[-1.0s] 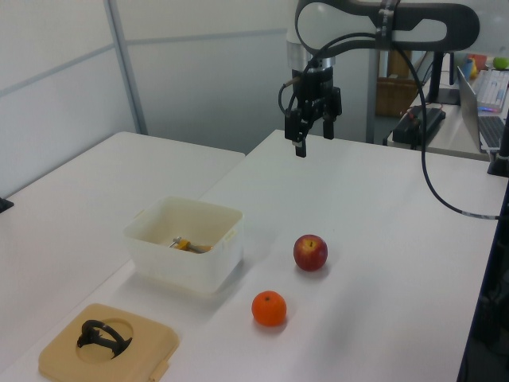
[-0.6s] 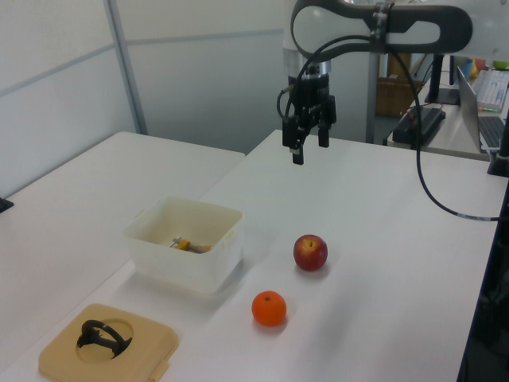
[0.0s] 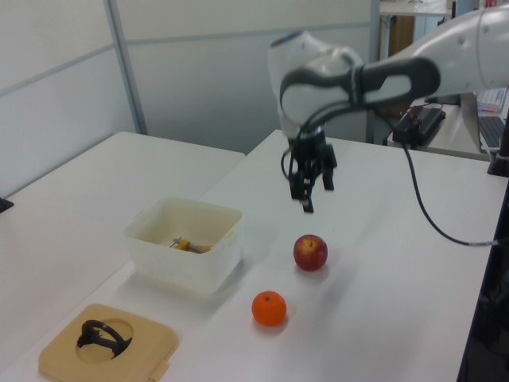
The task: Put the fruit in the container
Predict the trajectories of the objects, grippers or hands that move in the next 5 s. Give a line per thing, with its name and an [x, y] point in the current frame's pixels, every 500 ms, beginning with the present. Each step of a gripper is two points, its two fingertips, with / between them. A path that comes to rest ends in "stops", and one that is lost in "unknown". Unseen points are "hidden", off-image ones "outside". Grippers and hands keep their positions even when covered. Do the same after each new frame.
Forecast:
red apple: [310, 252] [310, 252] [310, 252] [292, 207] [244, 184] [213, 214] [212, 238] stops
orange: [269, 309] [269, 309] [269, 309] [269, 309] [269, 309] [269, 309] [269, 309] [269, 309] [269, 309] [264, 292] [230, 220]
gripper: [329, 190]/[310, 210] [322, 232]/[305, 255] [321, 239]/[307, 259] [311, 213]/[298, 232] [254, 165]/[240, 184] [222, 180]/[201, 201] [265, 204]/[255, 228] [275, 256]/[272, 281] [272, 291]/[268, 320] [269, 280]/[264, 303] [241, 212]/[230, 232]

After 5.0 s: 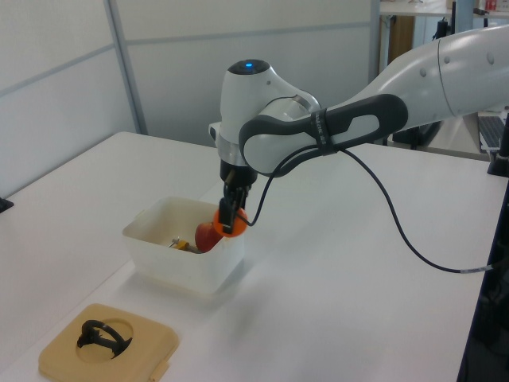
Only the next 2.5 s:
orange: [230, 220] [195, 225] [196, 260] [200, 263] stops
gripper: [241, 212]/[230, 232] [207, 210]/[188, 226] [223, 184]/[198, 200] [286, 162]/[260, 180] [316, 157]/[292, 177] [317, 154]/[295, 175]

